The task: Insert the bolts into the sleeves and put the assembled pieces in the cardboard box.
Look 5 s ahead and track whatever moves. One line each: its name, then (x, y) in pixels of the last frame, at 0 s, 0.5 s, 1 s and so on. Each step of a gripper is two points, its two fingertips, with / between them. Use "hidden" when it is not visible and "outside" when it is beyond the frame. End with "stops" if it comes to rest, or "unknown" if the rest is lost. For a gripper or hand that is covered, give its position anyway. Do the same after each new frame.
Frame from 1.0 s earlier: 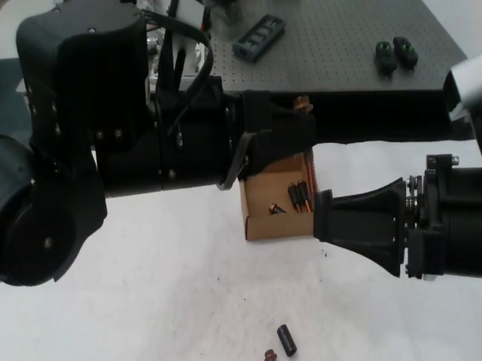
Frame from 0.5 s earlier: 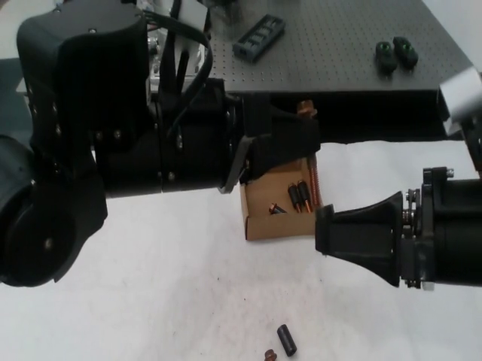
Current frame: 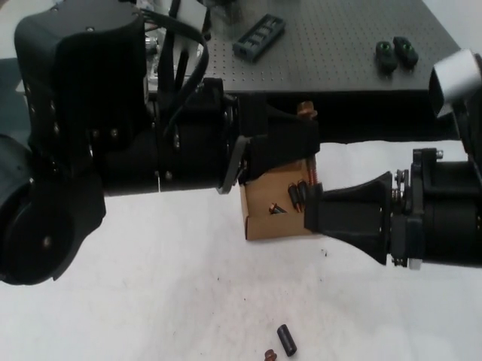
copper-colored bolt: (310, 154) (327, 150) (295, 147) hidden (289, 202) hidden hidden hidden (289, 202) stops
black cylindrical sleeve: (314, 205) (326, 140) (294, 139) hidden (288, 201) hidden hidden hidden (288, 201) stops
left gripper: (316, 136)/(310, 133) (334, 125)/(307, 135) (264, 196)/(245, 188) (242, 192)/(220, 188) (235, 191)/(214, 188) (236, 193)/(215, 190) (232, 213)/(209, 207) (256, 305)/(222, 303) (279, 359)/(240, 359) (286, 359)/(253, 359) (278, 359)/(264, 359)
right gripper: (307, 210)/(310, 204) (318, 141)/(321, 135) (288, 141)/(295, 135) (280, 195)/(294, 187) (279, 147)/(309, 138) (273, 344)/(298, 335) (280, 347)/(297, 342) (375, 348)/(389, 343) (451, 354)/(463, 350) (461, 358)/(473, 353) (463, 359)/(475, 355)

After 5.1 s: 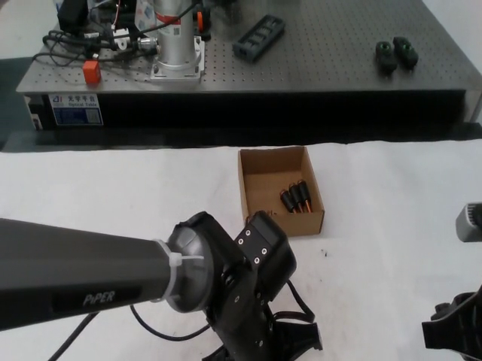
copper-colored bolt: hidden hidden (316, 198) (334, 182) (350, 172) (362, 167) (343, 161) (295, 162) (279, 175) (271, 187) (262, 200)
black cylindrical sleeve: hidden hidden (395, 326) (361, 286) (352, 236) (364, 185) (343, 153) (294, 155) (278, 170) (270, 184) (261, 197)
left gripper: (276, 359)/(266, 359) (297, 281)/(287, 281) (318, 201)/(308, 201) (342, 169)/(331, 168) (358, 157)/(342, 158) (367, 150)/(342, 156) (318, 162)/(290, 167) (205, 228)/(186, 213) (151, 300)/(142, 268) (139, 325)/(129, 302) (126, 351)/(115, 337)
right gripper: (464, 359)/(476, 355) (430, 349)/(438, 342) (396, 338)/(399, 330) (356, 295)/(358, 287) (346, 243)/(348, 235) (357, 190)/(360, 183) (337, 156)/(342, 150) (288, 158)/(297, 152) (300, 188)/(311, 181) (356, 241)/(371, 232) (412, 294)/(430, 282)

